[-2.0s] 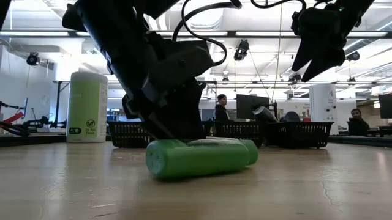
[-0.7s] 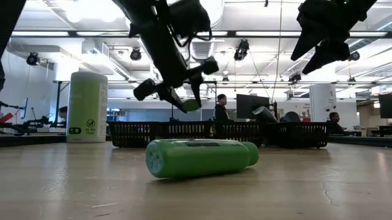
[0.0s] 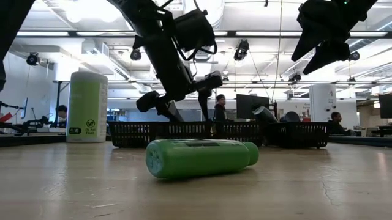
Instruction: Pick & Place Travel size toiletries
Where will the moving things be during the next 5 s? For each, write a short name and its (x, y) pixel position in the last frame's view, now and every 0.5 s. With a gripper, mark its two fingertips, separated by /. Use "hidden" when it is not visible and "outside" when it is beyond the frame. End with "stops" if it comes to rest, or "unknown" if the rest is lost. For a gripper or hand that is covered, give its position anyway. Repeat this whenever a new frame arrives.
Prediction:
green travel bottle: (201, 158) (201, 158) (205, 157) (208, 157) (209, 157) (209, 157) (209, 157) (206, 151) (200, 141) (194, 131) (202, 97)
robot's left gripper: (184, 125)/(205, 119) (219, 76)/(236, 54) (199, 133)/(228, 121) (195, 165)/(225, 183) (200, 169)/(230, 186) (201, 169)/(232, 185) (201, 174)/(230, 192) (191, 189)/(212, 213) (194, 196)/(207, 211) (197, 143)/(216, 142) (203, 100)/(215, 96)
robot's right gripper: (293, 61)/(304, 73) (293, 61)/(304, 73) (293, 61)/(304, 73) (297, 64)/(307, 75) (300, 66)/(309, 76) stops

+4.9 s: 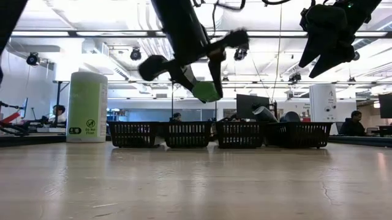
green travel bottle: (206, 92) (187, 118) hidden hidden hidden hidden hidden hidden hidden hidden hidden
robot's left gripper: (204, 100)/(218, 96) (186, 121)/(197, 119) (183, 123)/(198, 120) (185, 101)/(204, 96) (169, 46)/(184, 34) (173, 33)/(176, 10) (134, 40)/(133, 21) (115, 57)/(113, 40) (114, 60)/(113, 44) (103, 54)/(99, 42) (102, 63)/(95, 55)
robot's right gripper: (300, 67)/(310, 77) (303, 69)/(313, 78) (303, 69)/(313, 78) (302, 68)/(312, 78) (303, 66)/(311, 77) (332, 14)/(318, 47) (358, 9)/(336, 45) (346, 36)/(331, 67) (343, 49)/(330, 77) (343, 53)/(330, 80) (343, 54)/(330, 81)

